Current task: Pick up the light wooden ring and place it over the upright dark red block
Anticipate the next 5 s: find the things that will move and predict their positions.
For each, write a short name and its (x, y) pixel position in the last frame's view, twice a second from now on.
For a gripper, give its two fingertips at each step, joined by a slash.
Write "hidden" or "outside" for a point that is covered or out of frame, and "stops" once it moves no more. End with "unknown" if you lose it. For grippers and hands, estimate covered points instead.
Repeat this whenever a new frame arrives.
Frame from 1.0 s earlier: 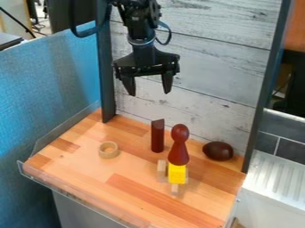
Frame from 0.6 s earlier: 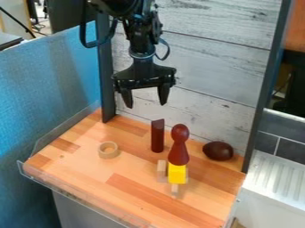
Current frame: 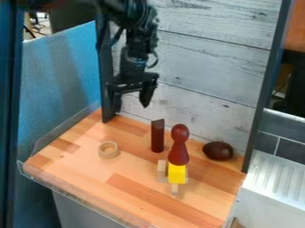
light wooden ring: (109, 150) (109, 150) (109, 150) (110, 150) (111, 150) (115, 138) (119, 127) (123, 116) (137, 108) (153, 106) (154, 108)
black robot gripper: (117, 112)/(145, 107) (100, 131)/(126, 127) (93, 142)/(117, 137) (91, 149)/(115, 143) (89, 157)/(112, 149) (96, 146)/(114, 139) (102, 135)/(116, 128) (108, 124)/(118, 117) (125, 115)/(133, 109) (142, 114)/(150, 108) (144, 115)/(152, 110)

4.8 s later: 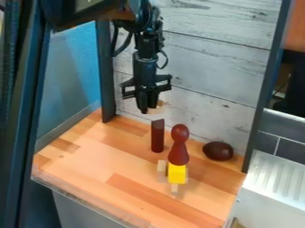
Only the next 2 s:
light wooden ring: (154, 107) (154, 111) (154, 115) (157, 118) (159, 121)
black robot gripper: (144, 114)/(152, 109) (144, 117)/(152, 112) (144, 121)/(152, 116) (146, 123)/(154, 119) (149, 125)/(158, 121)

